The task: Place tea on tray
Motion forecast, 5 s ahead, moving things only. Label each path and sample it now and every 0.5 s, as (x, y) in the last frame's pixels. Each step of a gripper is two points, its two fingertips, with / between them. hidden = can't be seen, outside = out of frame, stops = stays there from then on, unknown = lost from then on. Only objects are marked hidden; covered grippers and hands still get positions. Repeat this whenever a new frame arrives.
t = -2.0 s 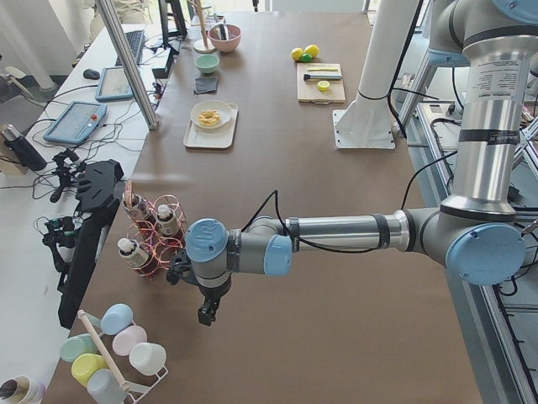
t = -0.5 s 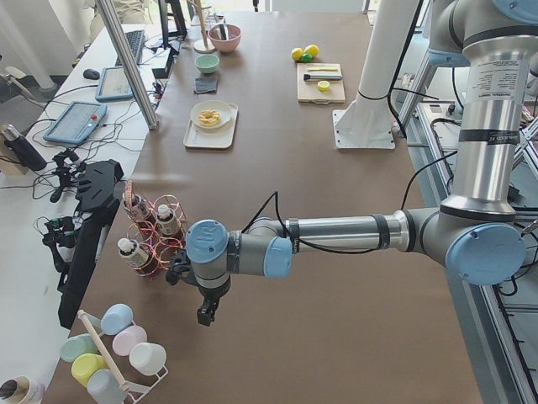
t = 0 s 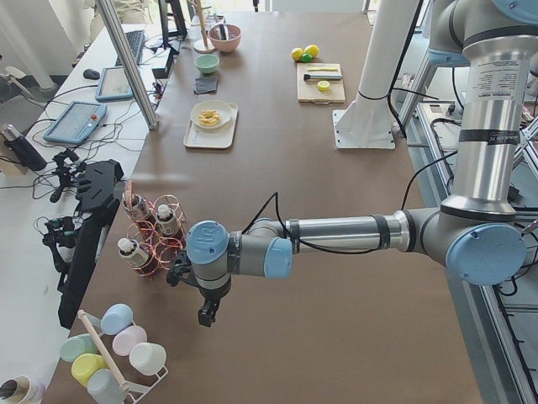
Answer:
left gripper: (203, 326)/(208, 321) (204, 325)/(208, 320) (201, 322)/(206, 316) (198, 319)/(202, 314) (195, 306)/(199, 301) (194, 272)/(197, 267) (191, 244)/(194, 239) (185, 229)/(188, 224) (178, 217)/(181, 213) (171, 219)/(174, 214) (163, 220)/(166, 216)

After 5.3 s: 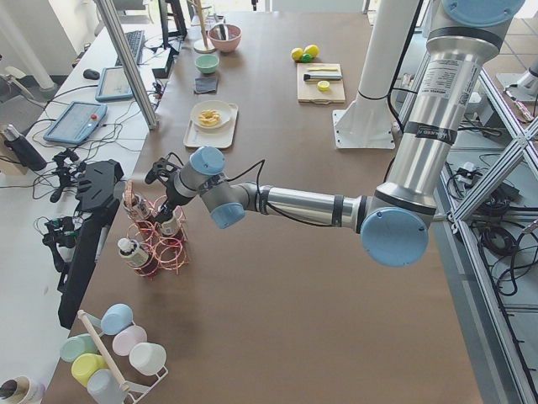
tea bottle with white cap: (169, 223) (169, 223) (169, 223) (170, 213) (172, 187) (174, 161) (197, 140) (225, 120) (245, 108) (254, 108) (263, 108)
tea bottle with white cap: (137, 256) (137, 256) (137, 256) (140, 255) (146, 253) (153, 250) stops
left gripper: (158, 221)/(161, 216) (159, 218)/(162, 213) (159, 216)/(163, 211) (160, 202)/(163, 197) (160, 173)/(164, 169) (160, 144)/(165, 140) (186, 122)/(191, 119) (219, 102)/(223, 99) (241, 91)/(245, 89) (251, 92)/(255, 89) (260, 92)/(264, 89)

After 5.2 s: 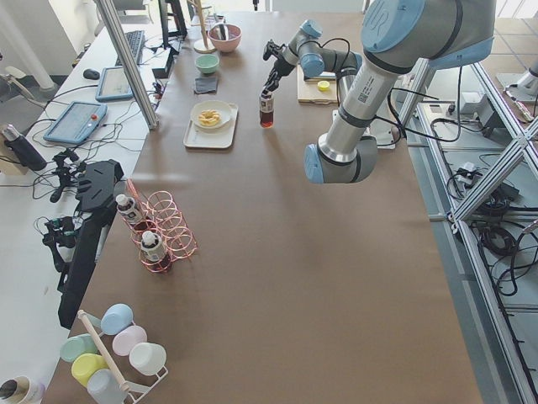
left gripper: (264, 93)/(268, 89) (266, 93)/(268, 88) (269, 93)/(268, 87) (251, 107)/(251, 101) (231, 122)/(233, 118) (212, 137)/(214, 134) (205, 174)/(208, 170) (202, 217)/(205, 212) (200, 255)/(203, 250) (202, 271)/(204, 266) (204, 288)/(206, 283)
right gripper: (256, 11)/(256, 8) (256, 11)/(256, 8) (256, 11)/(256, 8) (253, 11)/(253, 9) (251, 12)/(251, 9) (248, 12)/(248, 10) (251, 27)/(251, 24) (255, 46)/(255, 43) (259, 62)/(259, 59) (264, 70)/(264, 67) (269, 78)/(270, 75)

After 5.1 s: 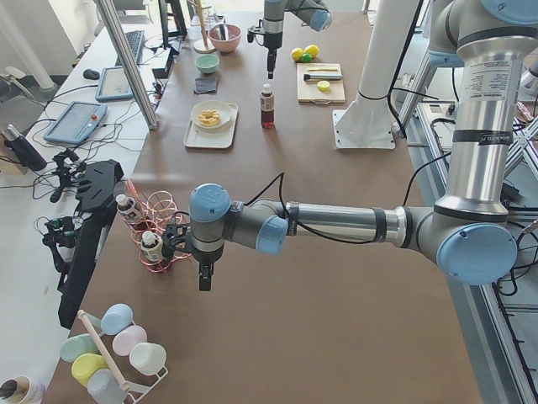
tea bottle with white cap: (267, 108) (267, 108) (267, 108) (267, 108) (267, 108) (267, 108) (267, 107) (265, 106) (258, 101) (242, 99) (224, 108)
left gripper: (204, 290)/(206, 285) (200, 289)/(202, 284) (196, 287)/(198, 282) (192, 285)/(194, 280) (190, 285)/(191, 280) stops
right gripper: (270, 79)/(271, 76) (266, 86)/(267, 81) (263, 92)/(264, 87) (264, 92)/(264, 87) (265, 90)/(266, 85) (265, 91)/(266, 86) (264, 90)/(265, 85) (264, 88)/(264, 84) (256, 82)/(257, 78) (239, 80)/(240, 76) (220, 89)/(222, 86)

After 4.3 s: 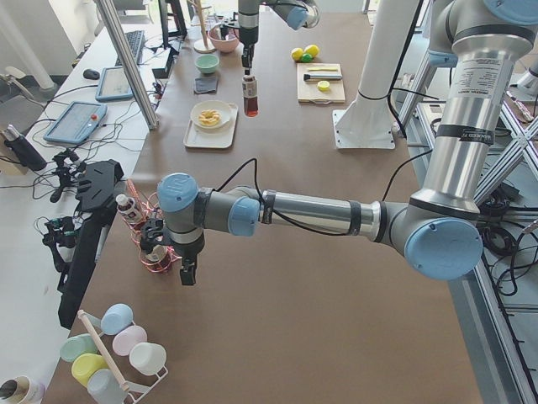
tea bottle with white cap: (250, 95) (232, 104) (214, 114) (208, 119) (210, 122) stops
left gripper: (187, 284)/(189, 279) (187, 286)/(189, 281) (187, 287)/(189, 282) (187, 288)/(189, 282) (187, 288)/(189, 283) (188, 288)/(190, 283) (189, 291)/(191, 286) (192, 296)/(193, 291) (196, 298)/(196, 293) (199, 301)/(200, 296) (202, 302)/(203, 297)
right gripper: (247, 76)/(248, 72) (228, 85)/(229, 82) (208, 95)/(211, 92) (202, 100)/(205, 97) (203, 103)/(206, 99) (201, 103)/(205, 98) (207, 89)/(213, 84) (222, 67)/(226, 62) (232, 48)/(235, 44) (242, 30)/(243, 27) (249, 16)/(249, 14)

